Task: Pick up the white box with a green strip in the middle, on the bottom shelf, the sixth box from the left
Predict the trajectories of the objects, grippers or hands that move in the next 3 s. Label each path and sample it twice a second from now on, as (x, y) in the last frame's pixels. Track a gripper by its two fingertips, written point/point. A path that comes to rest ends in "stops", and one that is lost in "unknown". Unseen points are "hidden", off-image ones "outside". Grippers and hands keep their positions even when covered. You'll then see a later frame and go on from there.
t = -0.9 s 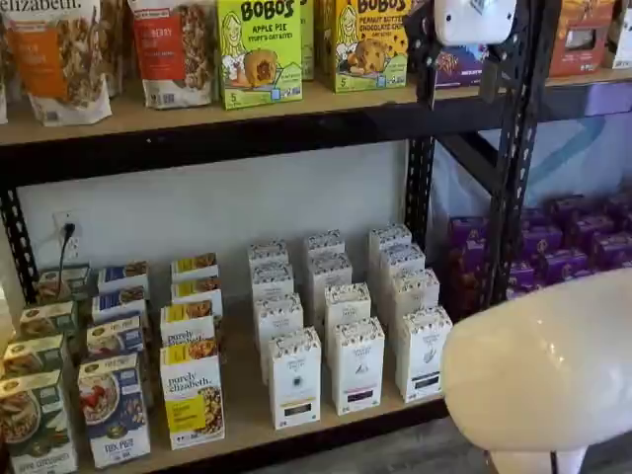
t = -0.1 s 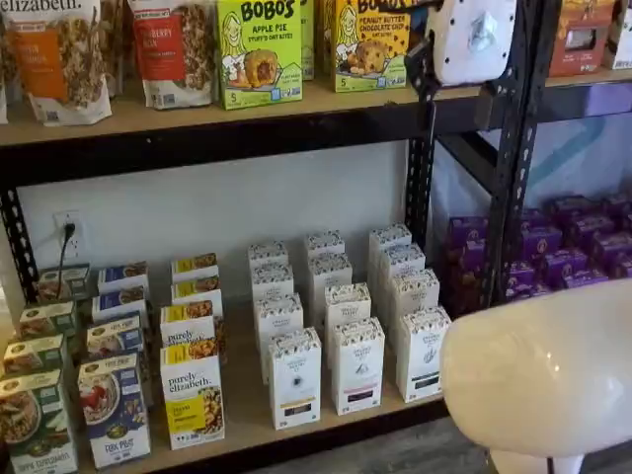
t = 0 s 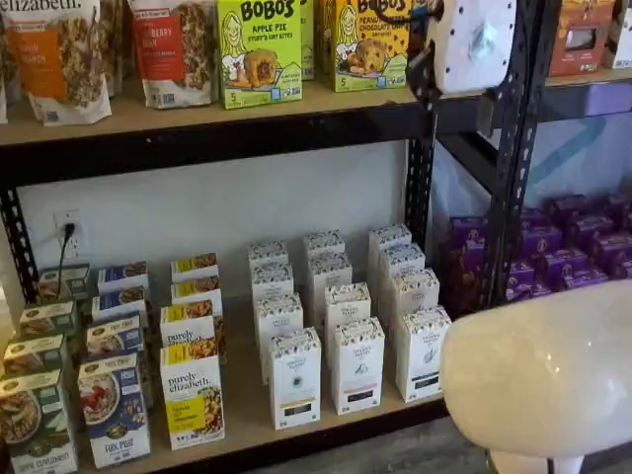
white robot gripper with black fingers: (428, 145)/(486, 137) (424, 198)/(479, 190) (421, 245)/(472, 237) (419, 281)/(466, 273) (415, 305)/(459, 297) (407, 317)/(450, 309) (400, 326)/(441, 318)

